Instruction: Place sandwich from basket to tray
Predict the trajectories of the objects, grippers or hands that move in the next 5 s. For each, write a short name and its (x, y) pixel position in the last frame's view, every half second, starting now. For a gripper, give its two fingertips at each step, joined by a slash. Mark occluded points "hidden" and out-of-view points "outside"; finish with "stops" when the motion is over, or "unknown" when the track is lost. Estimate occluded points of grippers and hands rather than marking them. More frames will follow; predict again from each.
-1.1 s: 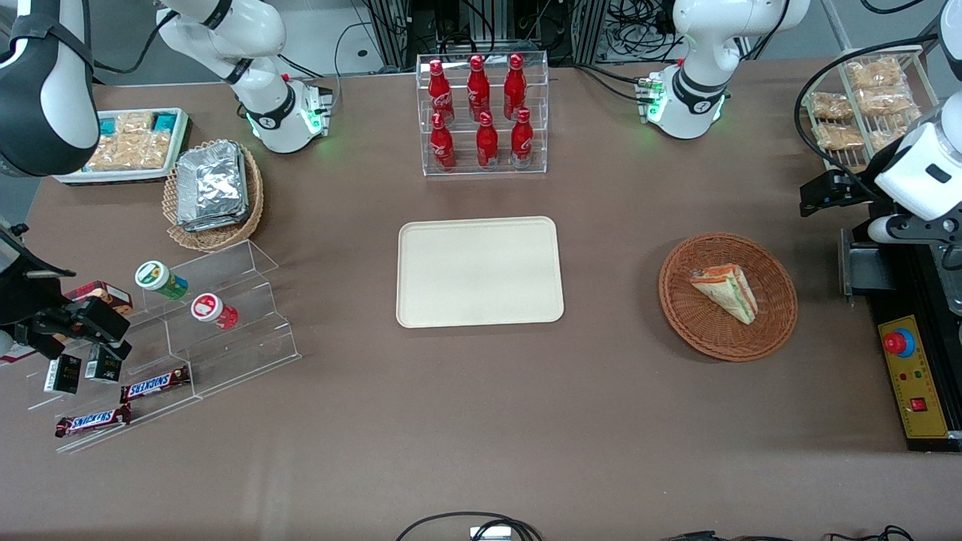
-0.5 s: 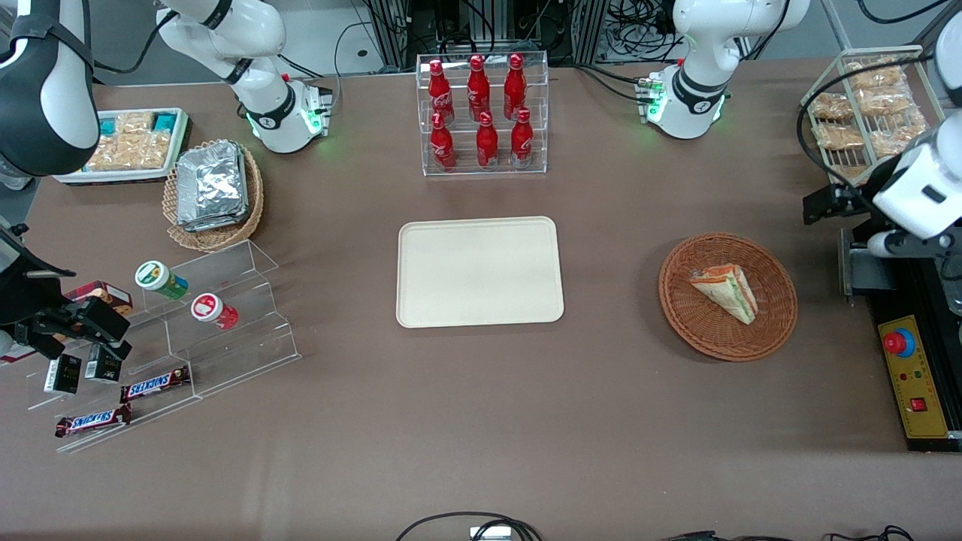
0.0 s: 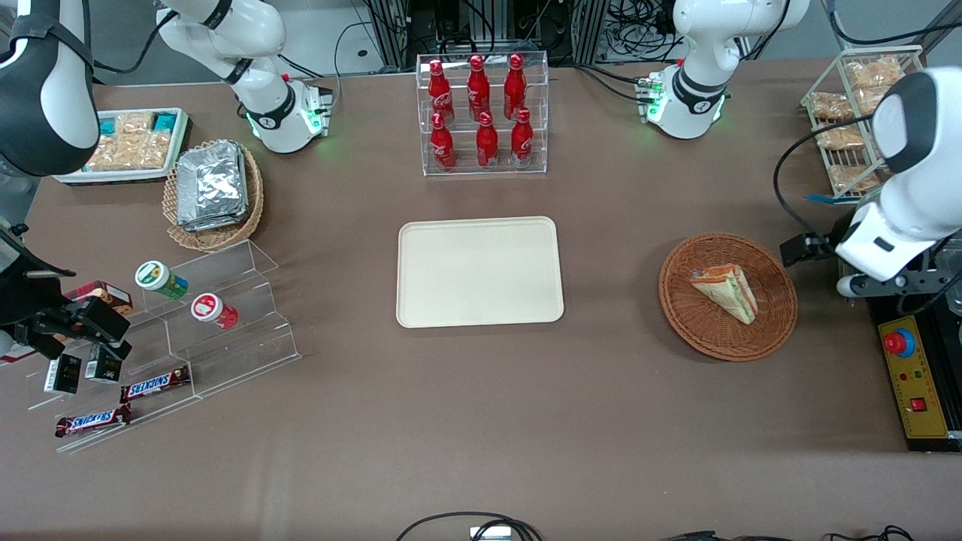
wrapped triangular sandwich: (726, 290) (726, 290) (726, 290) (726, 290) (726, 290) (727, 290) (729, 291) (722, 284) (656, 279) (596, 263) (553, 255)
gripper: (787, 262)/(841, 258) (762, 282)/(806, 267) (747, 291)/(780, 268) (732, 298)/(761, 273) (719, 300)/(744, 275) (716, 296)/(729, 283) (724, 289)/(730, 284) (715, 280)/(723, 276) (644, 261)/(654, 259) (588, 240)/(598, 241) (547, 232)/(556, 234)

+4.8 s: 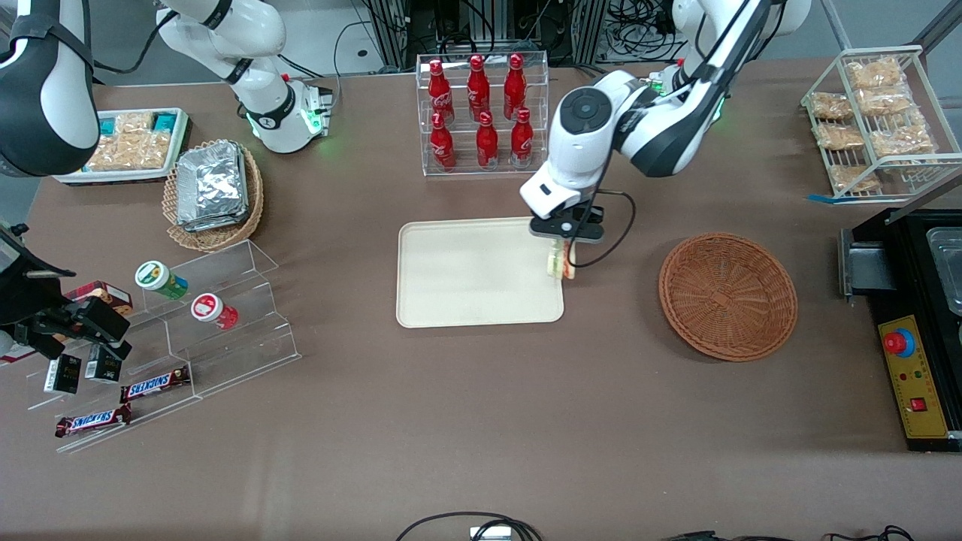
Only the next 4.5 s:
wrapped triangular sandwich: (561, 255) (540, 255) (531, 255) (531, 253) stops
gripper: (558, 233)/(567, 234) (537, 234)/(545, 235) (525, 237)/(534, 238) (525, 238)/(532, 238) (511, 240)/(542, 242) (528, 270)/(570, 264) (611, 306)/(653, 287) (661, 309)/(705, 286) (733, 288)/(784, 270) (802, 233)/(861, 226)

